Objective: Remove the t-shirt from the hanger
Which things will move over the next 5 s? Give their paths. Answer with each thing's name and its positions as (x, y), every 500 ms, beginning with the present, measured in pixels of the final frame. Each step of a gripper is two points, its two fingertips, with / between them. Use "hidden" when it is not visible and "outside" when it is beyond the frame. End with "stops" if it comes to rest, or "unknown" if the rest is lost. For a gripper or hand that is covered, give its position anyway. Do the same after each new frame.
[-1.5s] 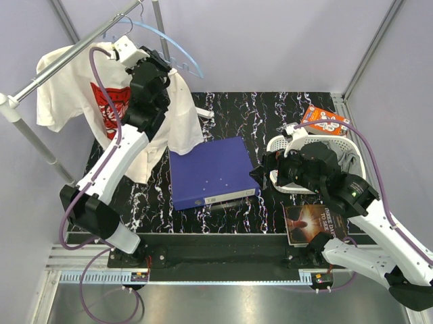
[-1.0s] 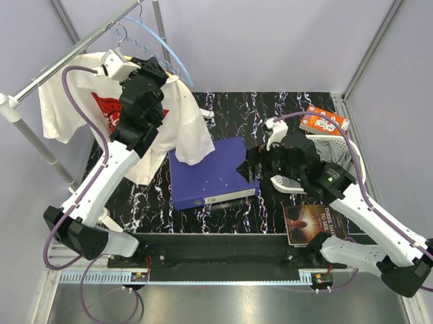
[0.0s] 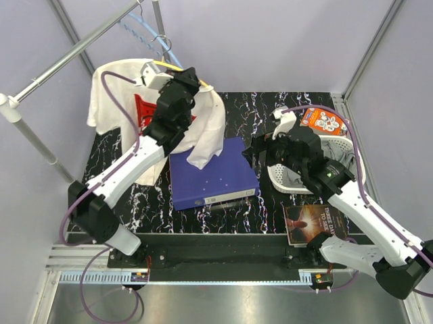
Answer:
white t-shirt with red print: (158, 116) (172, 104) (186, 92) (198, 82) (201, 81) (205, 81) (217, 89) (222, 95) stops
yellow hanger: (157, 70) (168, 57) (180, 44) (190, 34) (196, 34) (199, 36) (212, 46) (215, 56) (213, 56) stops
light blue hanger: (153, 43) (149, 42) (144, 40) (142, 37) (152, 27) (149, 29) (174, 27) (149, 29) (162, 33) (150, 30) (163, 32)
robot's left gripper: (190, 70)/(191, 69) (209, 50)/(210, 49) (217, 28)/(217, 27) (215, 21)/(215, 20) (222, 27)/(222, 26) (222, 25)/(222, 24) (230, 33)/(231, 33) (231, 45)/(231, 44) (225, 42)/(225, 42) (223, 39)/(223, 38) (222, 42)/(222, 41)
robot's right gripper: (243, 152)/(265, 144) (238, 127)/(258, 121) (255, 95)/(275, 91) (248, 93)/(263, 88) (251, 86)/(251, 86) (270, 91)/(270, 91) (288, 100)/(288, 100) (297, 102)/(297, 102) stops

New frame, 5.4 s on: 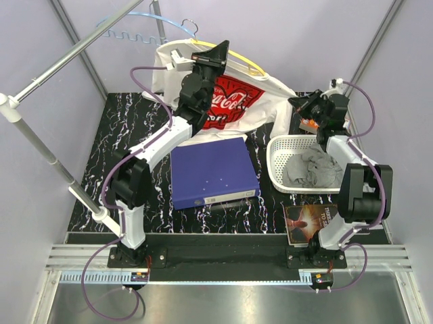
white t-shirt with red print: (217, 94) (188, 79) (200, 85) (195, 94) (210, 100) (214, 101) (212, 100) (212, 101) (213, 103) (215, 107) (217, 108)
yellow hanger: (208, 55) (192, 35) (204, 47) (200, 60) (215, 62) (220, 62) (219, 62) (219, 64) (219, 66) (216, 69) (216, 70)
light blue hanger: (149, 30) hidden (150, 30) (163, 32) (159, 33) (156, 33) stops
robot's left gripper: (222, 41)/(222, 40) (222, 27)/(223, 26) (238, 45)/(238, 44) (236, 57)/(237, 56) (225, 73)/(233, 72) (205, 64)/(217, 61) (215, 74)/(232, 69) (217, 59)/(225, 55) (233, 68)/(233, 68) (216, 72)/(230, 70) (214, 22)/(226, 22)
robot's right gripper: (292, 100)/(292, 100) (277, 102)/(293, 105) (253, 83)/(265, 72) (244, 91)/(245, 91) (255, 94)/(256, 93) (258, 94)/(258, 93) (257, 95)/(258, 95) (258, 97)/(258, 96) (258, 101)/(258, 100) stops

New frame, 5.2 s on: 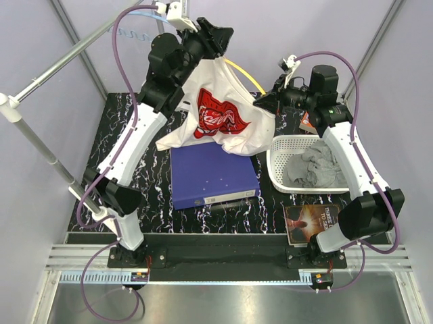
white t-shirt with red print: (217, 108) (214, 107) (214, 105) (215, 100) (216, 93) (217, 91) (221, 97) (219, 103) (222, 119) (239, 109) (271, 96)
yellow hanger: (216, 70) (216, 70) (218, 66) (219, 59) (220, 49) (221, 44) (231, 42) (244, 42) (257, 50) (225, 101) (198, 154)
robot's left gripper: (220, 29)/(230, 28) (225, 35)/(236, 33) (231, 26)/(231, 26) (223, 13)/(224, 13) outside outside (206, 2)/(206, 2) outside (213, 7)/(213, 6) (194, 41)/(194, 41) (184, 101)/(184, 101)
robot's right gripper: (255, 102)/(256, 101) (255, 102)/(256, 101) (256, 97)/(257, 96) (259, 91)/(279, 83) (265, 101)/(279, 97) (275, 91)/(275, 91) (279, 98)/(279, 98) (244, 87)/(244, 87) (247, 87)/(247, 87) (277, 64)/(277, 64) (278, 26)/(278, 26)

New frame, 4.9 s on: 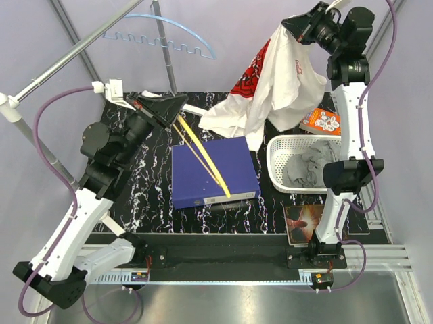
white t-shirt with red print: (274, 91) (261, 113) (257, 118) (255, 122) (253, 123) (257, 117) (290, 105) (311, 135) (305, 157) (297, 161) (302, 159)
yellow hanger: (200, 153) (195, 160) (195, 164) (195, 167) (194, 169) (194, 173) (195, 176) (196, 180) (196, 181) (196, 182) (193, 185)
robot's left gripper: (185, 94)/(185, 94) (183, 107)/(183, 107) (187, 110)/(187, 110) (188, 114)/(188, 114) (188, 117)/(188, 117) (186, 118)/(186, 118) (186, 120)/(187, 120) (187, 123)/(188, 123) (187, 124)/(187, 124) (187, 125)/(188, 125) (184, 129)/(185, 129)
robot's right gripper: (282, 22)/(282, 22) (262, 70)/(262, 70) (258, 103)/(276, 108) (238, 127)/(257, 129) (250, 129)/(250, 129) (258, 104)/(258, 104) (301, 87)/(301, 87) (323, 118)/(323, 118) (326, 141)/(326, 141) (283, 152)/(283, 152) (286, 163)/(292, 168)

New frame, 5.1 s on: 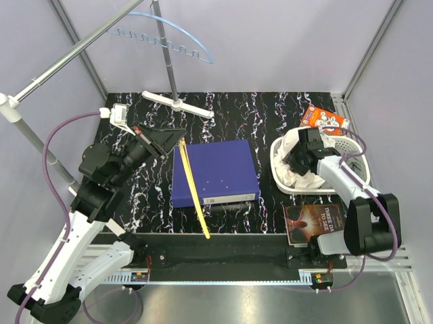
yellow hanger: (192, 186) (188, 183) (179, 182) (176, 176) (176, 173) (173, 130) (152, 66) (134, 53) (134, 48) (136, 45) (127, 49)
robot's left gripper: (184, 129)/(185, 129) (179, 130)/(179, 130) (164, 133)/(165, 133) (156, 133)/(156, 133) (149, 135)/(153, 133) (121, 149)/(133, 145) (123, 162)/(137, 158) stops
robot's right gripper: (285, 162)/(294, 169) (277, 146)/(298, 154) (201, 193)/(213, 177) (184, 209)/(194, 196) (192, 195)/(193, 193) (202, 165)/(203, 164) (182, 92)/(183, 91) (160, 85)/(162, 85) (165, 79)/(166, 78) (166, 76)/(167, 76) (159, 80)/(160, 80)

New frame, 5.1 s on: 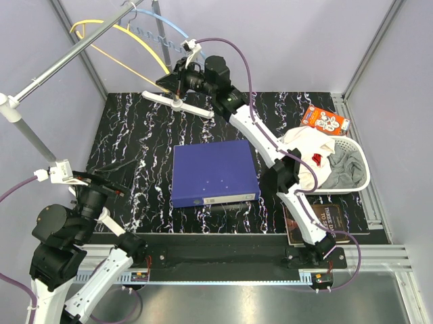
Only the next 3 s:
yellow hanger: (124, 50) (126, 49) (143, 47) (155, 48) (154, 43) stops
robot's left gripper: (121, 161)/(136, 159) (124, 161)/(140, 160) (135, 161)/(150, 160) (152, 161)/(168, 161) (182, 171)/(195, 170) (194, 202)/(199, 206) (195, 199)/(193, 208)
robot's right gripper: (157, 82)/(158, 81) (158, 82)/(159, 82) (158, 84)/(166, 79) (184, 76)/(206, 71) (237, 153)/(259, 150) (256, 198)/(266, 196) (252, 203)/(262, 206)

